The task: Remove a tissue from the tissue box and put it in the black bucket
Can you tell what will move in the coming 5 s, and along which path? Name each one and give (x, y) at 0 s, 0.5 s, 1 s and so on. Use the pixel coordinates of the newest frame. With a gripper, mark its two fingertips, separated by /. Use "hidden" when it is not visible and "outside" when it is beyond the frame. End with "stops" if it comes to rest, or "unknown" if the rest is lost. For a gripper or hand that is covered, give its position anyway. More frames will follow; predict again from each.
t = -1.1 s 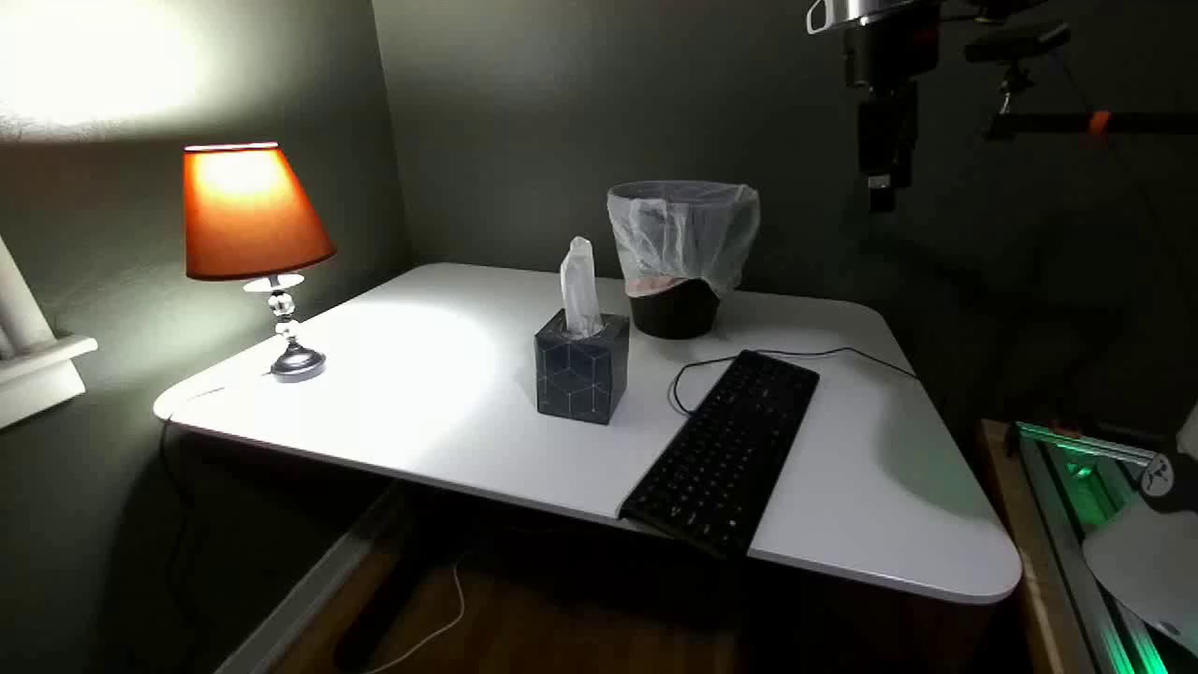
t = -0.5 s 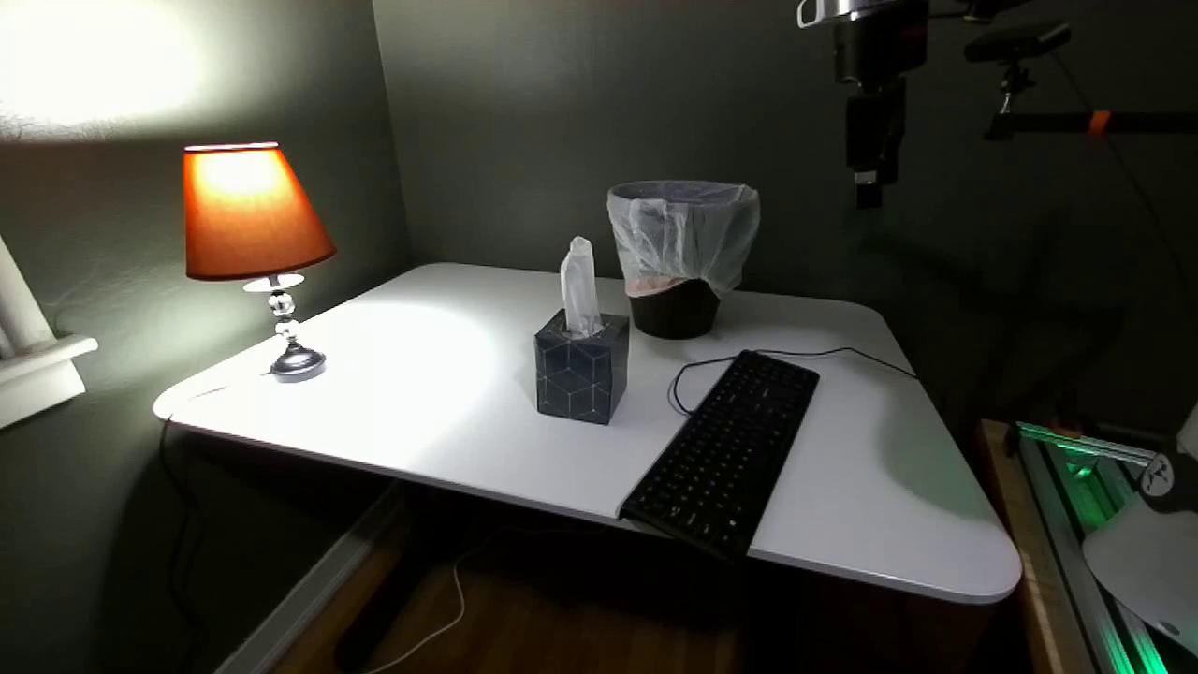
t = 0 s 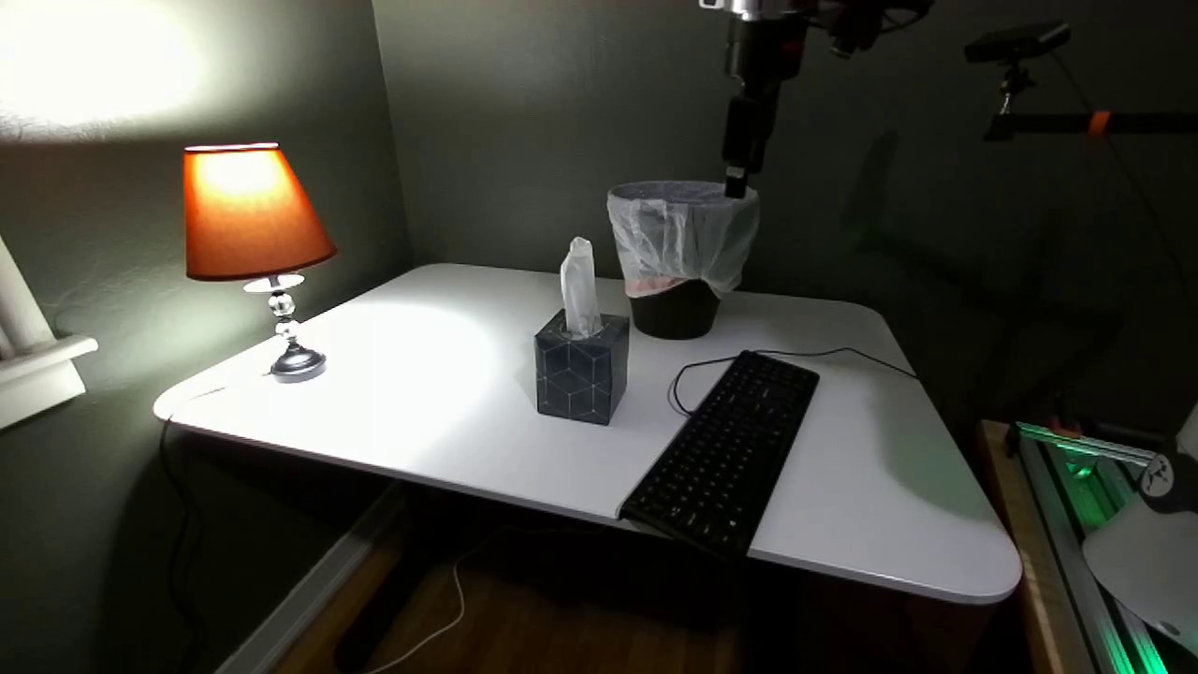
white tissue: (580, 296) (580, 296) (580, 296) (580, 296) (580, 296) (580, 295) (580, 290) (590, 256) (606, 205) (597, 181) (617, 144)
gripper: (751, 172)/(737, 196) (649, 199)/(626, 213) (605, 220)/(567, 213) (606, 235)/(560, 231) (604, 254)/(566, 252) (587, 251)/(577, 251) (584, 239)/(584, 239) (589, 186)/(588, 186) (600, 140)/(600, 140) (599, 105)/(598, 105) (628, 57)/(627, 57)

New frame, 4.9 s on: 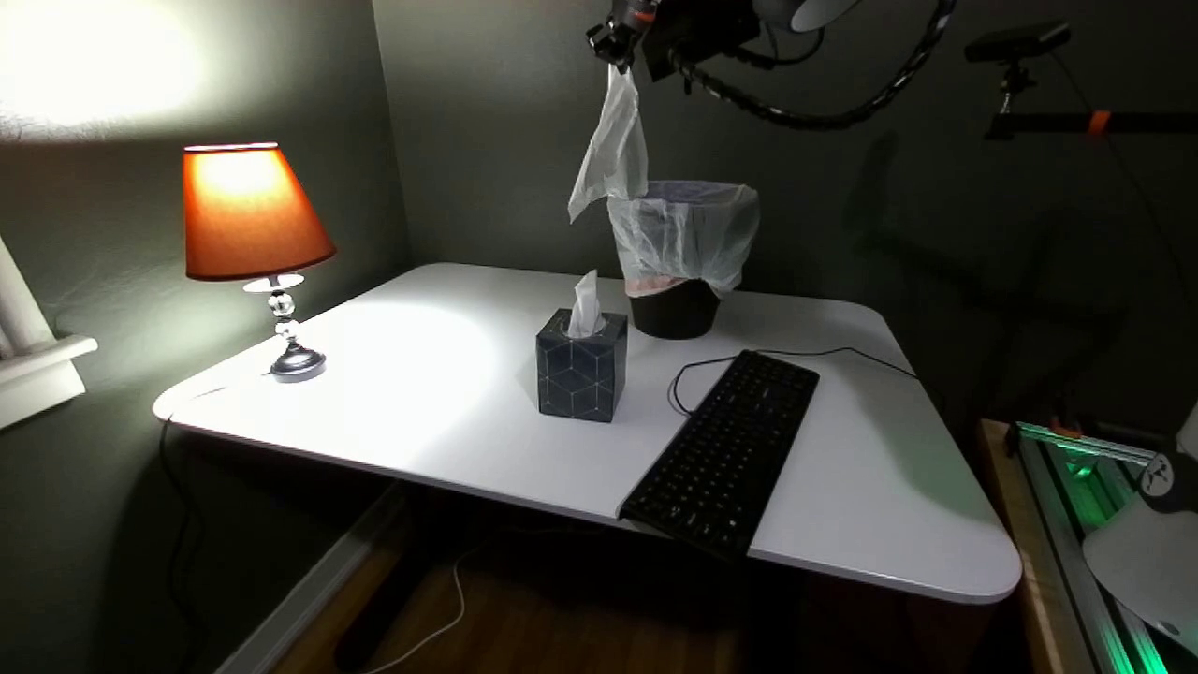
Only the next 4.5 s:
white tissue: (612, 150) (651, 109) (663, 105) (678, 106) (689, 108) (694, 109) hidden hidden hidden hidden
gripper: (622, 63)/(621, 63) (661, 23)/(661, 23) (676, 21)/(676, 21) (689, 31)/(689, 31) (699, 29)/(678, 27) (719, 28)/(670, 21) (717, 48)/(666, 36) (687, 84)/(637, 68) (714, 104)/(658, 87) (727, 109)/(670, 95)

